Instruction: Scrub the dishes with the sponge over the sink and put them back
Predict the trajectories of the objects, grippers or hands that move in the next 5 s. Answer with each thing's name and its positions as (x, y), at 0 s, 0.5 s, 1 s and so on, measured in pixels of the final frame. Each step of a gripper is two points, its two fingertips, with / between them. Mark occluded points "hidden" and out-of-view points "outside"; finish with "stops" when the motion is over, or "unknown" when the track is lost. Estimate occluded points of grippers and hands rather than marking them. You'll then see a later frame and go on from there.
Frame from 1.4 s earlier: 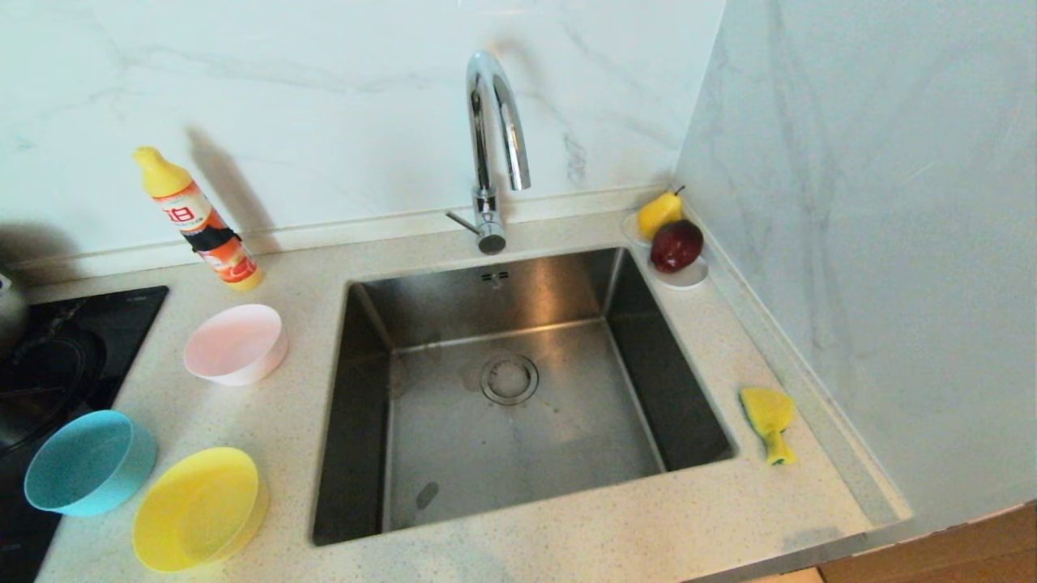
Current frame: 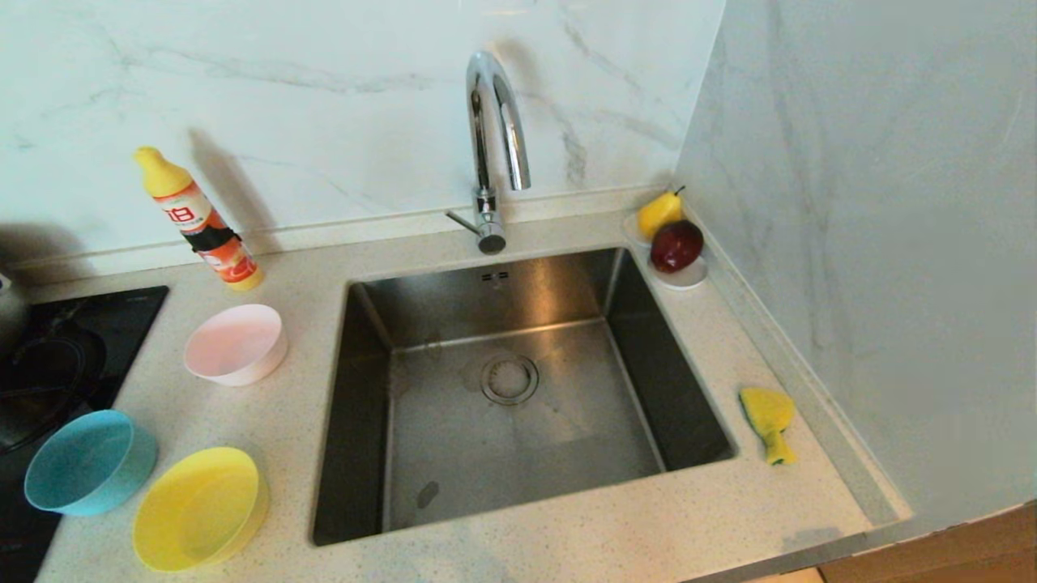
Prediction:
robot's left gripper: outside outside (134, 272)/(136, 271) (146, 296)/(174, 287) (145, 328)/(208, 303) (152, 316)/(223, 287) (154, 282)/(227, 257) (168, 268)/(239, 246) (178, 265)/(246, 245) (184, 262)/(251, 243) (185, 253)/(251, 235)

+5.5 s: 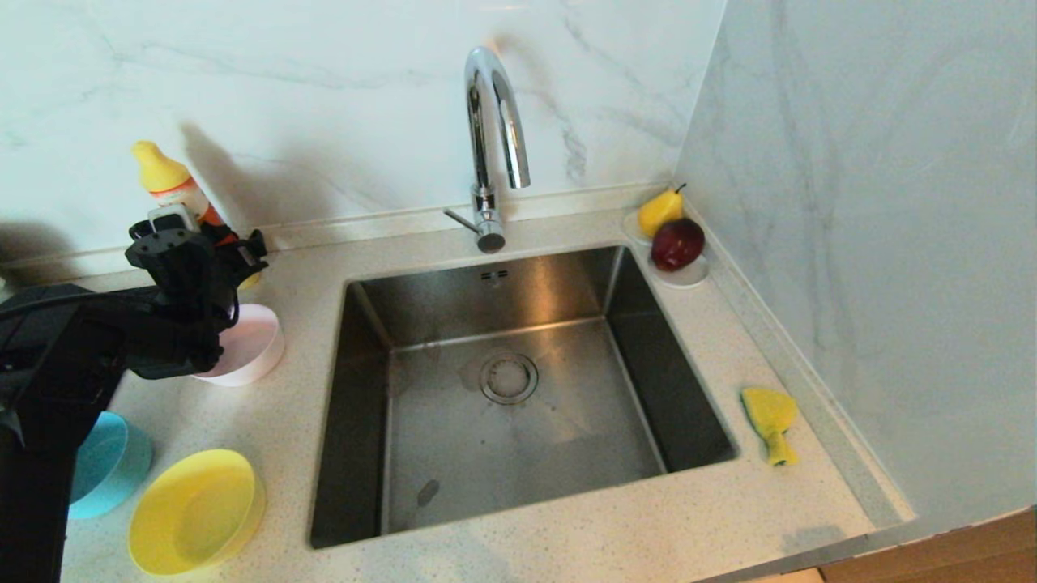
yellow dish soap bottle: (203, 222) (200, 220) (195, 216) (168, 186) (106, 119) (39, 46) (19, 5) hidden hidden hidden (591, 40)
robot's left gripper: (188, 251)/(253, 233) (202, 246)/(238, 236) (201, 244)/(234, 235) (177, 220)/(213, 210) (116, 157)/(158, 146) (43, 66)/(101, 54) outside outside outside outside (565, 36)/(634, 59)

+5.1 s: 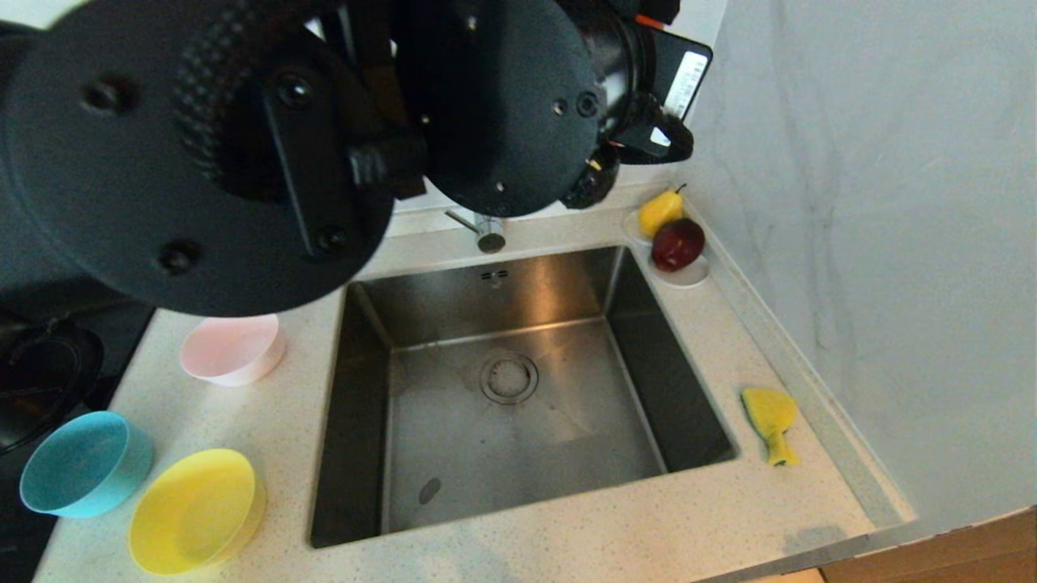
yellow dish soap bottle: (591, 40) (705, 134) (776, 181) (758, 245) (727, 303) (712, 332) (699, 356) (687, 380) (690, 396) (694, 418) (696, 435)
robot's left gripper: (577, 48)/(646, 71) (638, 139)/(695, 168) (685, 218)/(734, 251) (673, 264)/(713, 298) (650, 312)/(682, 342) (641, 337)/(667, 368) (635, 341)/(654, 373) (623, 358)/(638, 390) (626, 373)/(638, 405) (635, 390)/(645, 422) (632, 407)/(639, 440)

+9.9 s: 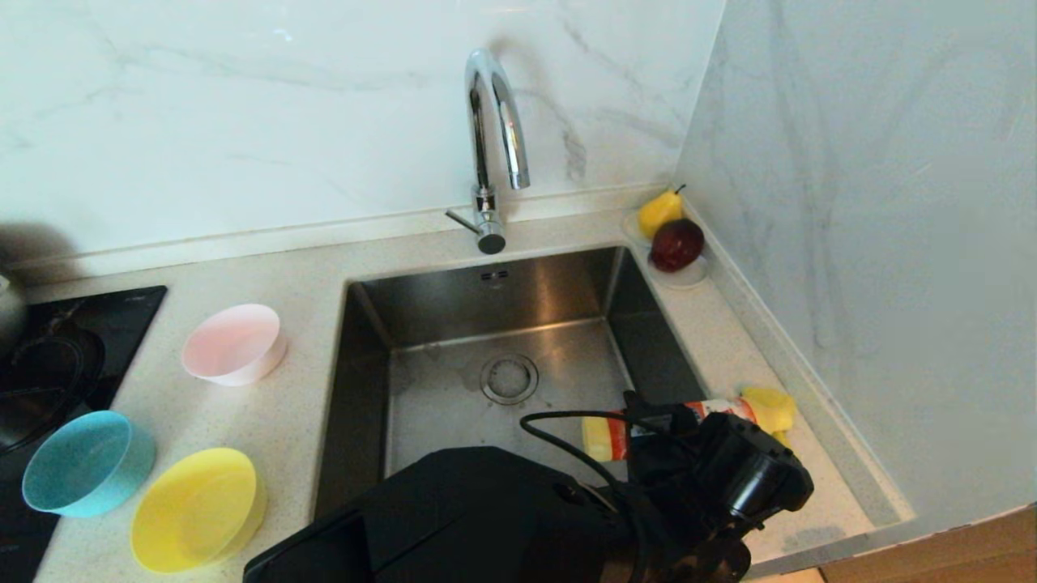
yellow dish soap bottle: (685, 429) (691, 405) (697, 364) (715, 266) (739, 155) (712, 80) (635, 13) hidden hidden hidden hidden
robot's left gripper: (629, 394)/(630, 428) (629, 381)/(637, 413) (627, 349)/(647, 378) (643, 277)/(677, 303) (667, 195)/(715, 215) (653, 109)/(713, 124) outside outside outside outside (1, 29)/(65, 15)

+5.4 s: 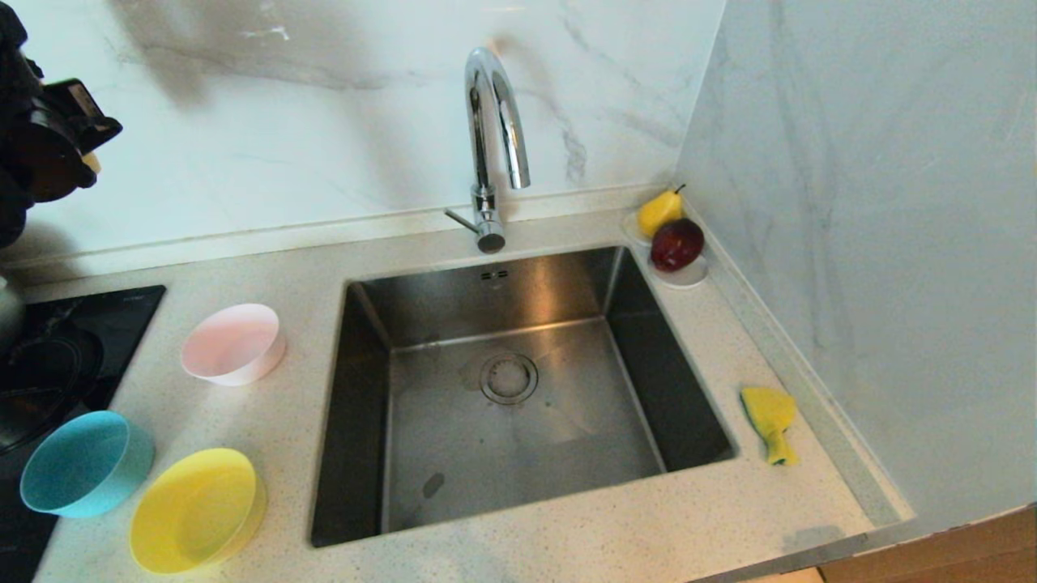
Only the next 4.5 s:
yellow dish soap bottle: (16, 78) (44, 129) (86, 163) (119, 192) (138, 211) (145, 221) (153, 232) (163, 244) stops
robot's left gripper: outside/(58, 105) (30, 174)/(80, 157) (77, 205)/(120, 188) (115, 223)/(155, 206) (128, 237)/(166, 220) (137, 247)/(172, 230) (140, 253)/(175, 236) (150, 267)/(184, 250) (146, 271)/(189, 249) (129, 265)/(189, 234)

